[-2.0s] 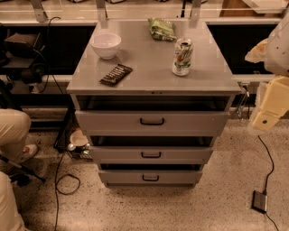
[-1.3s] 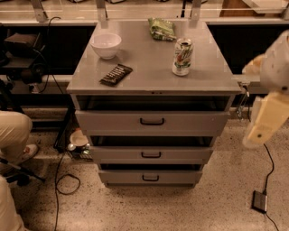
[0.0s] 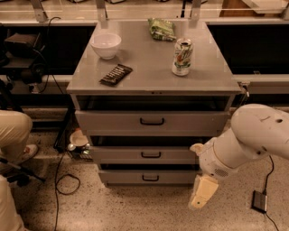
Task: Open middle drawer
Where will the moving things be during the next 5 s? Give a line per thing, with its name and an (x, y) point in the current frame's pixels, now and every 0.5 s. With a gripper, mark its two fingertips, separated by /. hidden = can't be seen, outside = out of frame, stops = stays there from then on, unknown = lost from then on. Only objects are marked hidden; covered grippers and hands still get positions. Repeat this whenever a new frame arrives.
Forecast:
robot gripper: (190, 148)/(193, 207) (193, 151)/(194, 210) (197, 155)/(197, 209) (199, 158)/(199, 206) (197, 161)/(197, 206) (194, 157)/(195, 202) (191, 150)/(193, 194) (189, 148)/(192, 191) (186, 145)/(191, 187) (181, 142)/(188, 183) (177, 139)/(184, 179)

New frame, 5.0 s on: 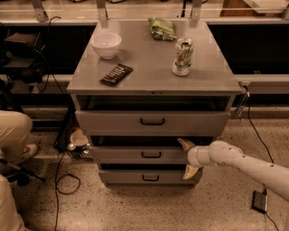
grey drawer with black handle: (151, 151) (151, 151) (151, 151) (151, 152) (151, 153) (151, 153) (151, 154) (151, 155) (151, 156) stops
robot gripper: (177, 139)/(184, 179) (175, 139)/(180, 176) (175, 142)/(177, 168) (175, 146)/(175, 161) (175, 146)/(175, 162) (176, 147)/(176, 161) (179, 150)/(179, 160) (180, 152)/(180, 162) (181, 153)/(181, 164) (181, 154)/(182, 165) (183, 158)/(183, 168)

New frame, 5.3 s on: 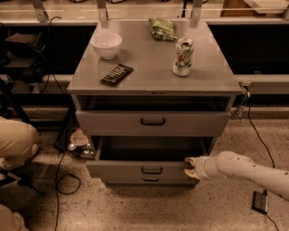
grey drawer with black handle: (151, 159) (151, 161) (151, 161) (151, 162) (152, 163) (152, 165) (152, 166) stops
robot gripper: (185, 160)/(184, 170) (186, 163)/(186, 173) (186, 163)/(186, 174) (187, 165)/(187, 175) (188, 167)/(188, 178) (190, 170)/(190, 181) (192, 173)/(192, 184) (193, 176)/(193, 186) stops

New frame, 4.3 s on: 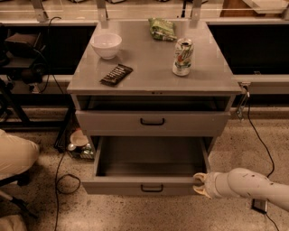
robot gripper: (194, 176)/(193, 187) (194, 176)/(193, 187) (194, 176)/(193, 187) (194, 176)/(193, 187) (194, 176)/(193, 187) (194, 176)/(193, 197) (197, 171)/(196, 207) (198, 165)/(198, 212) (191, 166)/(193, 213) (186, 168)/(190, 210) (185, 171)/(188, 203)

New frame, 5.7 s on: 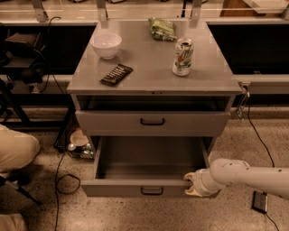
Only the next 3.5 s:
grey drawer with black handle: (152, 169) (152, 173) (151, 175) (152, 177) stops
robot gripper: (184, 178)/(185, 191) (187, 183)/(188, 198) (191, 188)/(190, 203) (193, 191)/(192, 208) (194, 192)/(193, 209) (194, 193)/(194, 209) (197, 188)/(196, 216) (200, 181)/(200, 225)

